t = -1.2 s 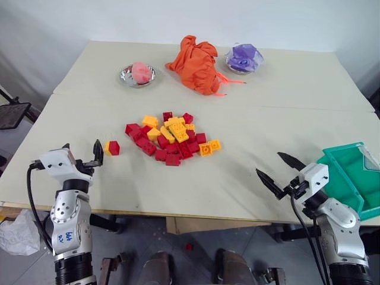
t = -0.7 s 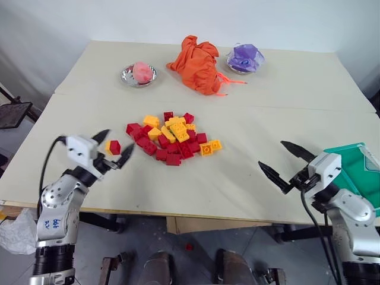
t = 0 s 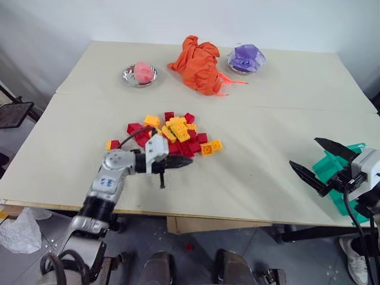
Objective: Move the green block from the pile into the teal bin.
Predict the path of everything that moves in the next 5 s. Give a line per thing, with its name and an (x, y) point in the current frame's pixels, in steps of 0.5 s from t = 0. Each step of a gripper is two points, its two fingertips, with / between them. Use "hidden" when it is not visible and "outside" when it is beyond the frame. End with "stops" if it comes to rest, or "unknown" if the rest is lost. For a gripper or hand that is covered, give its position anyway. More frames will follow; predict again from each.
long yellow brick: (180, 132) hidden hidden (154, 112) (155, 111) hidden hidden (154, 112) hidden hidden (156, 111)
left gripper: (185, 157)/(194, 161) (179, 126)/(183, 129) (158, 121)/(162, 127) (130, 134)/(137, 146) (146, 129)/(159, 149) (166, 123)/(179, 137) (173, 124)/(183, 134) (174, 120)/(179, 127) (170, 115)/(176, 124) (171, 123)/(180, 137) (174, 127)/(180, 137)
right gripper: (314, 138)/(289, 161) (310, 135)/(285, 157) (297, 132)/(274, 155) (278, 130)/(258, 155) (274, 131)/(256, 156) (277, 135)/(258, 158) (278, 136)/(258, 159) (279, 135)/(258, 157) (280, 132)/(258, 155) stops

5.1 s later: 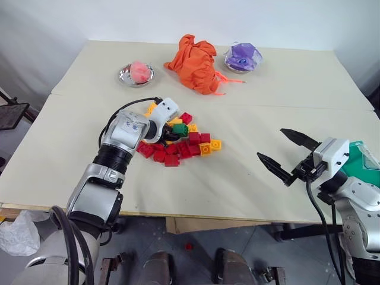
green block: (180, 130) (183, 126) (185, 126) (185, 125) (211, 119) (247, 134) (265, 166) (268, 164) (267, 164) (273, 166) (311, 171)
small yellow block: (192, 129) (194, 129) (196, 128) (199, 128) (202, 127) (202, 127) (200, 126) hidden (197, 126) stops
left gripper: (175, 128)/(180, 137) (193, 114)/(195, 124) (181, 112)/(184, 134) (180, 118)/(183, 133) (206, 114)/(208, 126) (244, 126)/(244, 140) (248, 147)/(247, 168) (207, 142)/(207, 172) (179, 154)/(181, 185) (183, 154)/(185, 185) (194, 153)/(195, 186)
right gripper: (280, 129)/(257, 153) (295, 135)/(270, 157) (303, 134)/(275, 156) (300, 135)/(273, 157) (312, 138)/(283, 160) (338, 147)/(304, 168) (340, 155)/(308, 178) (296, 153)/(283, 179) (269, 152)/(269, 175) (273, 157)/(274, 172) (314, 163)/(319, 178)

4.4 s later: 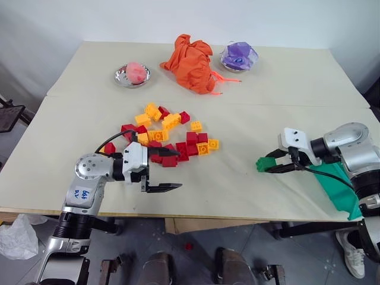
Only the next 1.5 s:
green block: (266, 164) (303, 170) (340, 175) (353, 176)
left gripper: (181, 154)/(183, 185) (192, 153)/(193, 185) (202, 153)/(204, 186) (202, 147)/(204, 180)
right gripper: (265, 156)/(265, 170) (306, 162)/(310, 177) (347, 167)/(355, 183) (359, 159)/(375, 176)

